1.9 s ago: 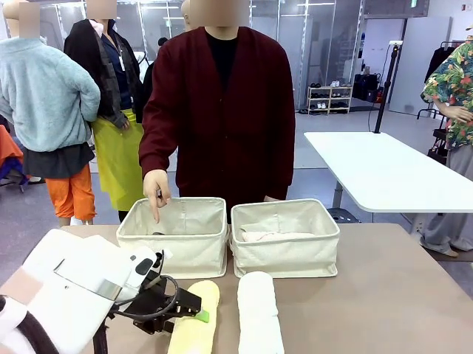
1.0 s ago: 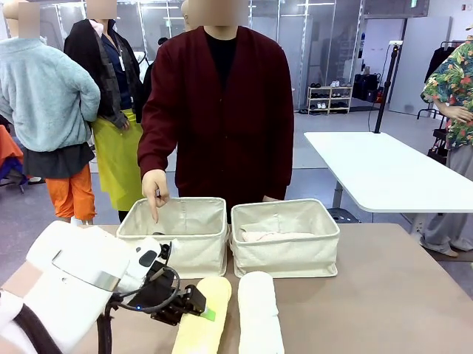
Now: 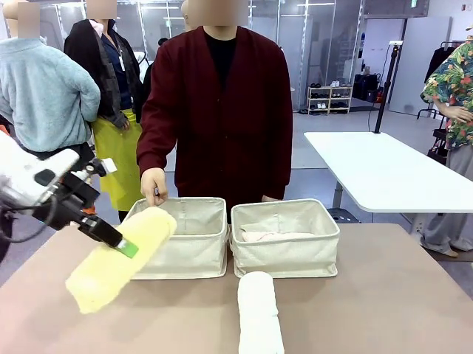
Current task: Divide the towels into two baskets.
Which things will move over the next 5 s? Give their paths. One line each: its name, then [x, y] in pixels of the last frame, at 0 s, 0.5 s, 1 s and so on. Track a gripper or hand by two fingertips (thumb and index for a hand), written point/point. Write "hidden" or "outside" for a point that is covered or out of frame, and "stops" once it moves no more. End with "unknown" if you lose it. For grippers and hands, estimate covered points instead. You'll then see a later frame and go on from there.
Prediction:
yellow rolled towel: [121, 259] [123, 263] [142, 227] [160, 202] [165, 202] [167, 208] [171, 212] [179, 221] [183, 228] stops
hand on the left: [165, 199]/[154, 220] [168, 196]/[157, 216] [171, 194]/[160, 215] outside [177, 184]/[167, 202] [178, 185]/[169, 203] outside outside outside outside outside
robot's left gripper: [138, 256]/[133, 253] [137, 258]/[133, 255] [150, 231]/[151, 223] [166, 205]/[169, 197] [169, 205]/[172, 198] [169, 213]/[174, 205] [171, 218]/[178, 205] [173, 218]/[182, 202] [173, 214]/[181, 195] [175, 216]/[183, 197] [175, 212]/[182, 193]

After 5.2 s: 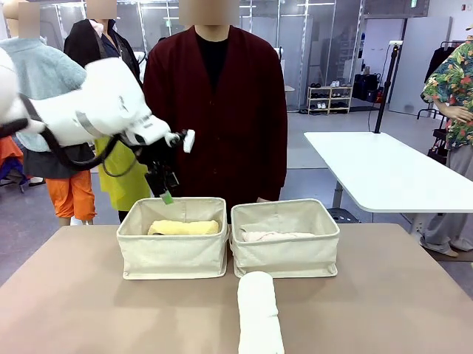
hand on the left: outside outside outside outside outside outside [197, 212]/[190, 225] [186, 212]/[179, 225] [179, 214]/[172, 226] [177, 215]/[171, 227] outside
hand on the right: [256, 216]/[262, 228] [255, 217]/[261, 228] [258, 217]/[264, 229] [258, 205]/[262, 216] [261, 189]/[264, 200] [273, 188]/[285, 206] [266, 187]/[277, 205] [261, 188]/[273, 206] stops
robot's left gripper: [169, 200]/[174, 183] [94, 199]/[104, 191] outside/[7, 225] outside outside stops
robot's right gripper: outside outside outside outside outside [472, 267]/outside [398, 263]/[394, 240] [331, 283]/[312, 264] [302, 303]/[275, 288] [282, 315]/[253, 303] [264, 315]/[239, 305]

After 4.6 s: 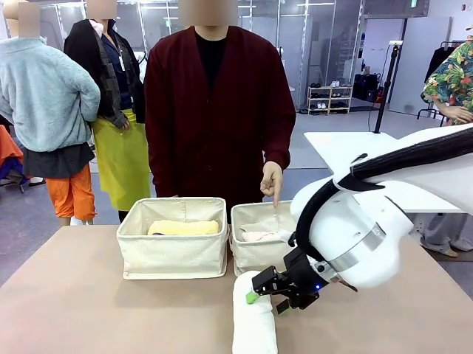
white rolled towel: [254, 319] [250, 318] [245, 318] [252, 316] [277, 302] [311, 287] [314, 276] [312, 239] [301, 204] [289, 206] [287, 216]
robot's right gripper: [278, 314]/[250, 302] [254, 316]/[239, 309] [242, 312]/[241, 312] [252, 313]/[242, 311] [263, 291]/[253, 296] [300, 275]/[295, 284] [301, 274]/[296, 283] [304, 233]/[306, 243] [287, 194]/[290, 201] [281, 203]/[283, 209] [278, 208]/[282, 218]

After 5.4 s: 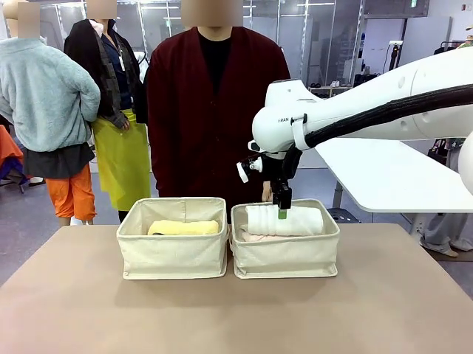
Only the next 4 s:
hand on the right: [263, 200]/[271, 214] outside [256, 214]/[262, 226] [257, 216]/[263, 228] [258, 217]/[264, 229] [262, 217]/[268, 229] stops
robot's right gripper: [277, 204]/[282, 217] [275, 200]/[281, 216] [275, 201]/[281, 217] [274, 200]/[280, 216] [297, 194]/[301, 211] [368, 195]/[369, 206] [425, 204]/[430, 197] [460, 250]/[470, 230] [460, 253]/[470, 231]

